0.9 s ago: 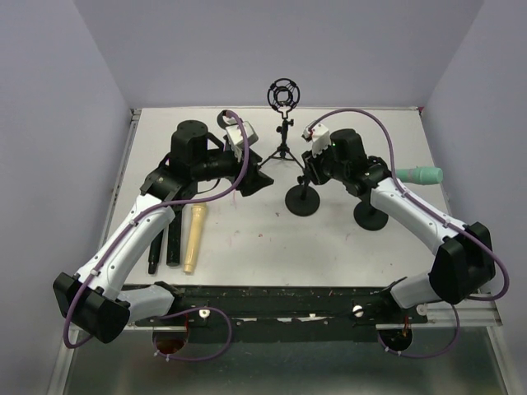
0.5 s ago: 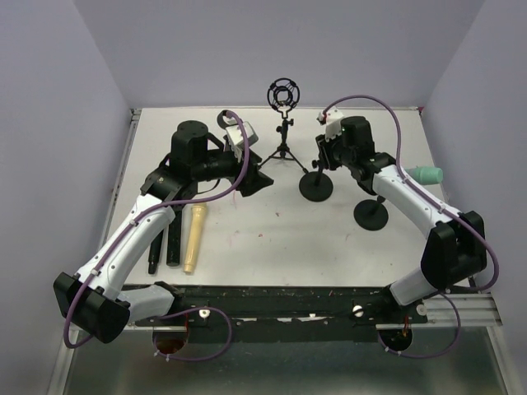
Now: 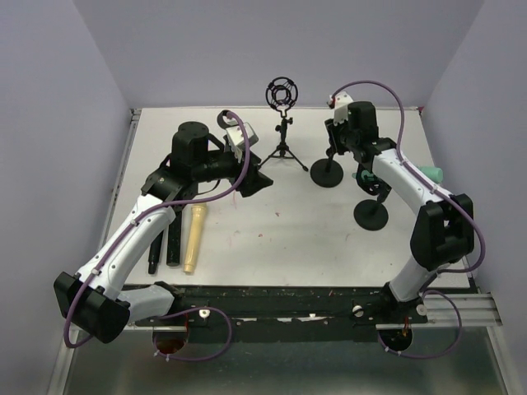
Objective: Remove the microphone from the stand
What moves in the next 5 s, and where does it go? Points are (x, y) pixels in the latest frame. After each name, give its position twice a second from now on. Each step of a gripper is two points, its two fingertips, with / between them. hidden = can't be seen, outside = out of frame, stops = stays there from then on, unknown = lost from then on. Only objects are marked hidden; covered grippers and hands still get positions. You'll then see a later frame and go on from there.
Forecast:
mint green microphone: (399, 175) (399, 175) (399, 175) (399, 175) (399, 175) (399, 175) (399, 175) (400, 175) (409, 169) (368, 136) (286, 147)
black round-base stand with clip: (329, 160) (333, 147) stops
robot's left gripper: (262, 161)/(273, 181) (262, 162)/(273, 182) (288, 153)/(297, 172) (344, 152)/(348, 176) (384, 159)/(386, 188) (390, 158)/(395, 183) (398, 163)/(401, 186) (399, 169)/(401, 182) (410, 166)/(412, 178) (421, 139)/(424, 152) (268, 130)/(276, 141)
robot's right gripper: (332, 140)/(342, 136) (331, 126)/(344, 121) (351, 107)/(374, 100) (409, 114)/(444, 114) (430, 133)/(463, 143) (419, 136)/(449, 146) (415, 129)/(444, 138) (408, 130)/(435, 140) (409, 124)/(434, 135) (447, 49)/(478, 59) (404, 91)/(429, 96)

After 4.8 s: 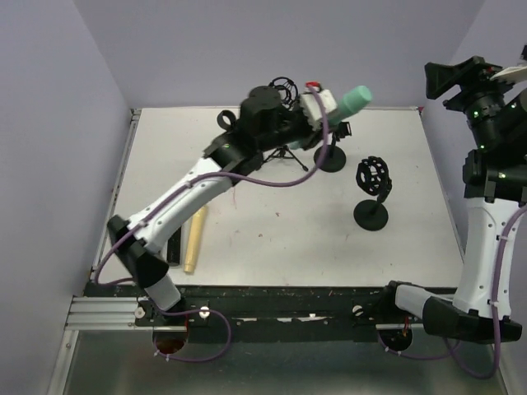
mint green microphone: (332, 118) (217, 193) hidden (139, 231) stops
black round-base stand with shock mount: (372, 193) (372, 193) (372, 193) (372, 193) (372, 193) (372, 193) (372, 193) (372, 193) (364, 192) (345, 187) (324, 182)
robot's left gripper: (334, 116)/(340, 128) (202, 194)/(211, 200) (140, 221)/(150, 221) (137, 230)/(147, 230) (134, 227)/(148, 228) (129, 220)/(145, 221) (144, 174)/(162, 179) (239, 158)/(248, 176) (277, 169)/(282, 188) (276, 167)/(280, 186) (268, 165)/(273, 185)
robot's right gripper: (430, 63)/(459, 69) (390, 108)/(412, 110) (385, 111)/(406, 112) (384, 115)/(406, 116) (380, 122)/(401, 122) (379, 143)/(401, 141) (379, 185)/(400, 174) (382, 201)/(400, 185) (377, 202)/(394, 188) (370, 191)/(374, 186) (332, 179)/(334, 174)

